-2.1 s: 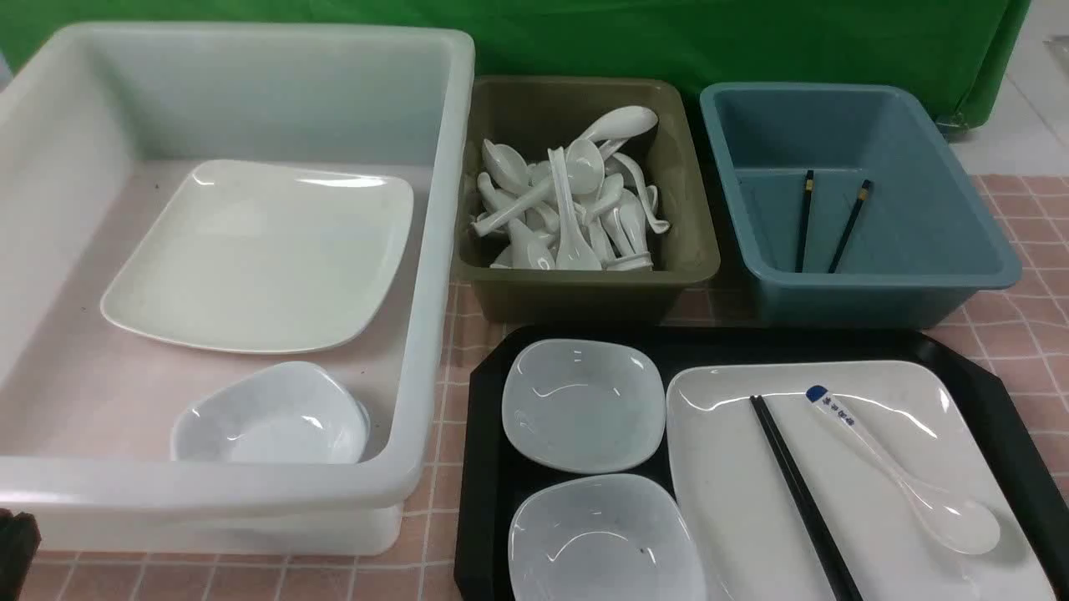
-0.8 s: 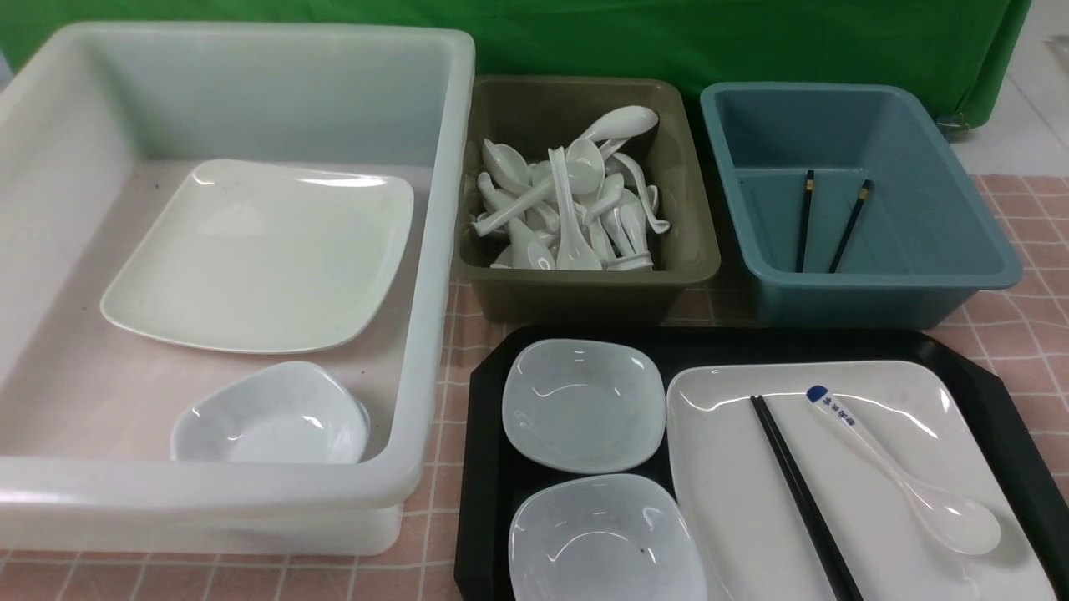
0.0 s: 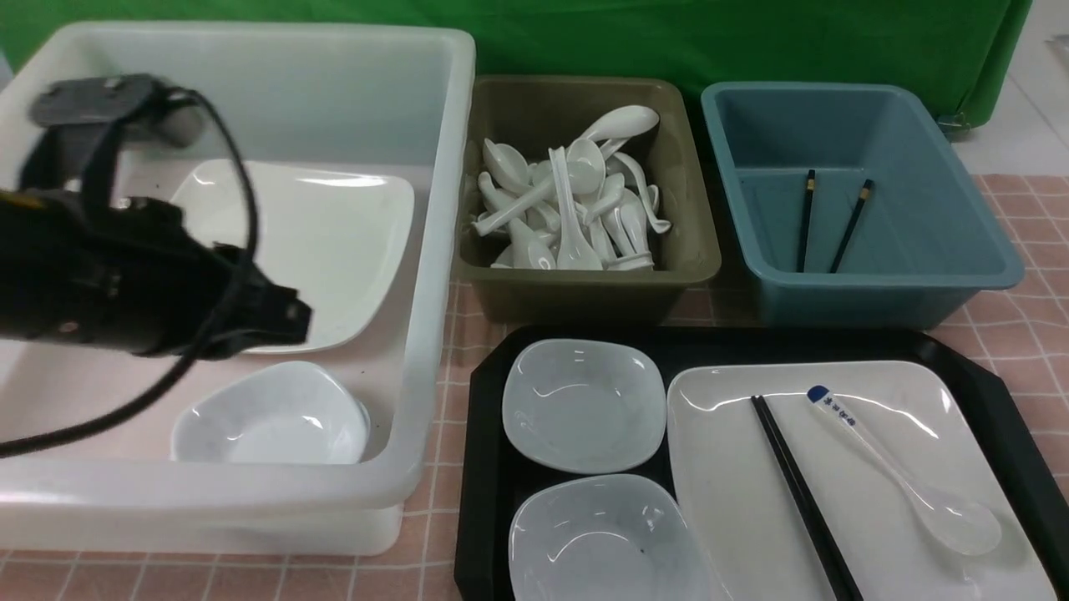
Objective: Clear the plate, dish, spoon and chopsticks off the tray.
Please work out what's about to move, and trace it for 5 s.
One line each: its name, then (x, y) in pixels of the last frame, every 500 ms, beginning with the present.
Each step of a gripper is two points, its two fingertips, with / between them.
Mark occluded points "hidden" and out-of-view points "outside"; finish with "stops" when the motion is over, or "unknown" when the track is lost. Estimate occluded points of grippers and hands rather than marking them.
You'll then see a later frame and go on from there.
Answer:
white spoon with blue print: (912, 477) (912, 477) (912, 477) (912, 478) (889, 433) (766, 212) (645, 145) (628, 219) stops
pair of black chopsticks: (807, 501) (807, 501) (807, 501) (807, 501) (807, 501) (807, 501) (807, 501) (807, 501) (807, 501) (807, 501) (880, 417)
robot's left gripper: (297, 315)/(302, 316) (655, 326)/(655, 327) (671, 357)/(672, 358) (680, 334)/(681, 335) (681, 313)/(682, 314) (421, 70)/(423, 70) (414, 111)/(415, 112) (531, 264)/(532, 264) (709, 489)/(710, 490) (709, 500)/(711, 502) (730, 373)/(731, 375)
robot's right gripper: outside (928, 411)/(984, 393) (837, 419)/(902, 397) (840, 437)/(873, 428) (853, 415)/(873, 410) (716, 93)/(734, 94) (623, 77)/(658, 85) (792, 74)/(796, 74) (824, 560)/(883, 537) outside/(850, 597) (840, 417)/(862, 408)

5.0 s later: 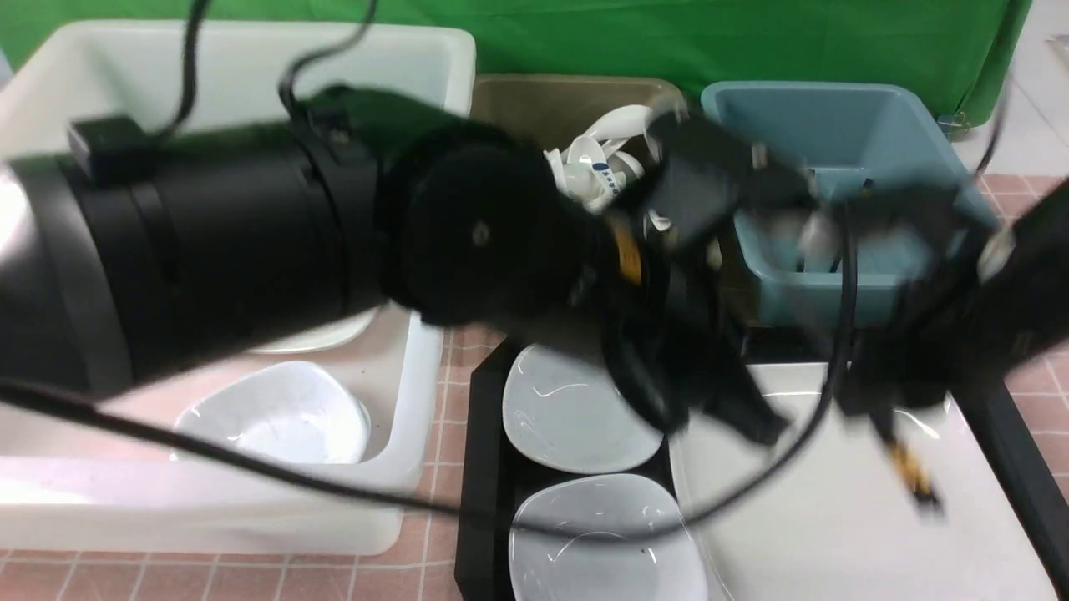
pair of black chopsticks: (880, 417) (849, 344) (819, 271) (800, 227) stops
small white dish: (606, 548) (606, 548) (606, 548) (606, 548) (606, 548) (606, 548) (605, 545) (601, 539) (440, 454) (279, 369) (246, 412)
robot's left gripper: (730, 373)/(731, 375) (694, 128)/(696, 129) (671, 172)/(672, 173) (567, 455)/(568, 456) (557, 456)/(578, 482) (542, 477)/(579, 525) (551, 528)/(568, 548) (575, 488)/(578, 490) (525, 229)/(528, 231) (172, 294)/(175, 293) (160, 401)/(197, 388)
robot's right gripper: (840, 417)/(862, 408) (850, 141)/(871, 139) (833, 195)/(882, 193) (1020, 141)/(1024, 140) (1010, 468)/(1014, 466) (1006, 438)/(1010, 436) (1006, 428)/(1010, 426) (1006, 422)/(1010, 419) (911, 277)/(913, 273) (589, 261)/(592, 256) (515, 312)/(518, 308)

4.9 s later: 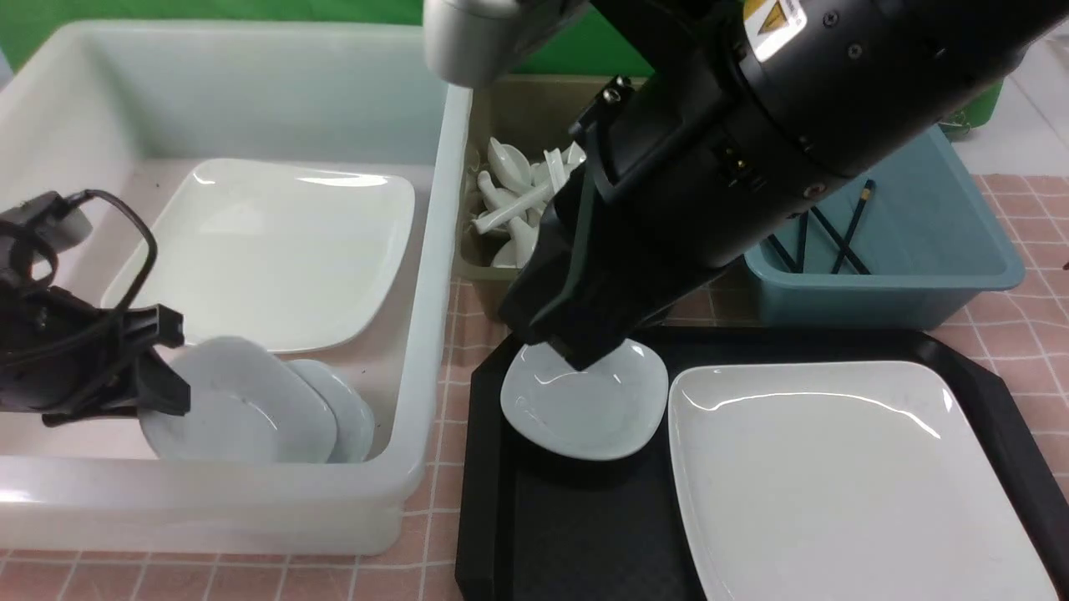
small white dish: (239, 411) (274, 416) stops
small white dish: (583, 392) (583, 392) (583, 392) (583, 392) (521, 362) (368, 287) (214, 212) (233, 369) (271, 421) stops
robot's left gripper: (169, 397)/(188, 390) (193, 244)/(239, 238) (614, 402)/(622, 409) (593, 416)/(633, 474) (614, 426)/(621, 438) (630, 240)/(633, 243) (280, 173)/(284, 174) (295, 369)/(301, 371) (299, 349)/(366, 367) (640, 263)/(643, 264) (661, 372)/(719, 392)
robot's right gripper: (515, 313)/(518, 309) (698, 228)/(701, 224) (973, 376)/(977, 373) (1009, 472)/(1013, 469) (954, 443)/(957, 440) (963, 255)/(967, 252) (671, 163)/(675, 160) (551, 228)/(555, 225) (577, 209)/(581, 206) (983, 89)/(988, 86) outside

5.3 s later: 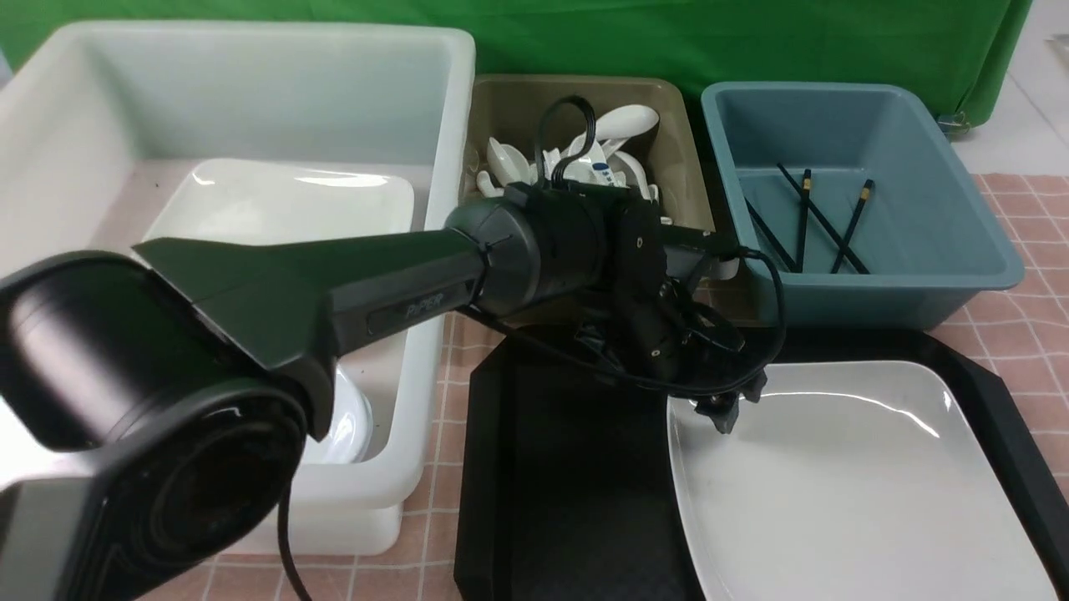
large white square plate: (848, 491) (862, 501) (832, 464) (745, 332) (411, 63) (177, 110) (218, 161) (259, 212) (284, 242) stops
robot's left gripper: (667, 398)/(733, 419) (702, 410)/(721, 415) (724, 314)/(728, 315) (675, 142)/(679, 143) outside outside (93, 182)/(95, 179) (116, 266)/(145, 245) (124, 184)/(146, 175) outside (134, 314)/(134, 314)
robot's right gripper: outside outside outside outside (931, 118)/(934, 116) (643, 82)/(647, 79) (568, 116)/(572, 114) (567, 114)/(571, 113) (651, 75)/(655, 73) outside outside

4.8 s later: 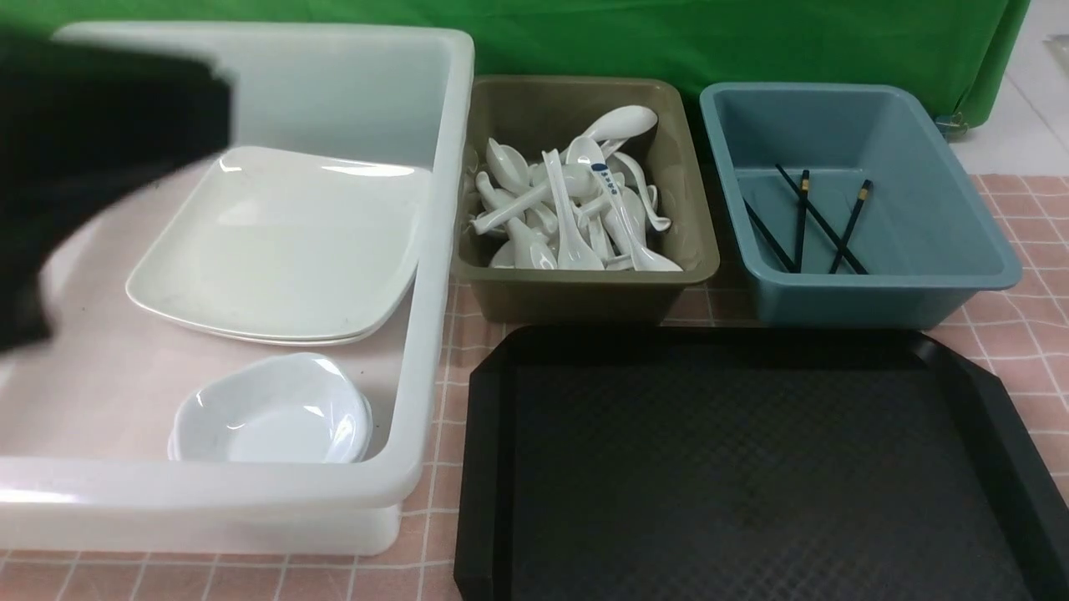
robot's left gripper: (206, 105)/(206, 105) (148, 418)/(149, 418) (137, 411)/(139, 412) (85, 403)/(88, 404) (10, 503)/(12, 503) (29, 530)/(31, 530) stops

